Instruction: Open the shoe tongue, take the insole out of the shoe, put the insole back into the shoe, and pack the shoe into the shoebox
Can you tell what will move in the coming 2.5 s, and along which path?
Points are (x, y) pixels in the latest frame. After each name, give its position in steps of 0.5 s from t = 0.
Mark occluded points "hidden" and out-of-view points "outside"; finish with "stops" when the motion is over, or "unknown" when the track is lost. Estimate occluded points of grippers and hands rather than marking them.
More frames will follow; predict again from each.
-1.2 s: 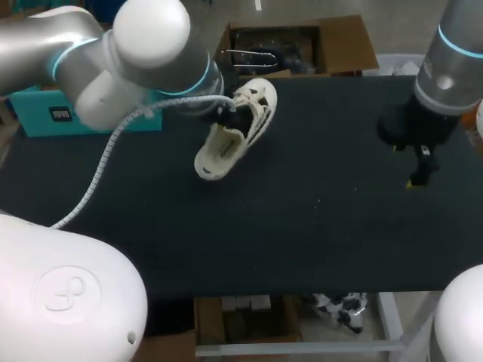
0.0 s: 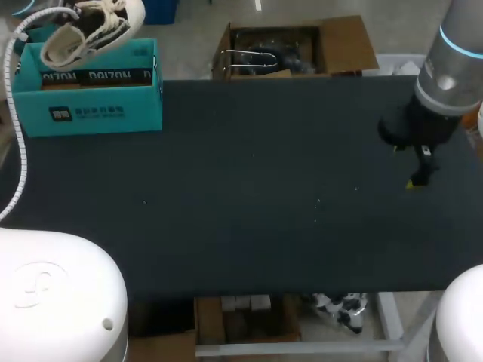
cream sneaker: (93, 32) (91, 52) (88, 73) (88, 82) stops
robot's left gripper: (72, 14) (62, 49) (67, 66) (77, 72) stops

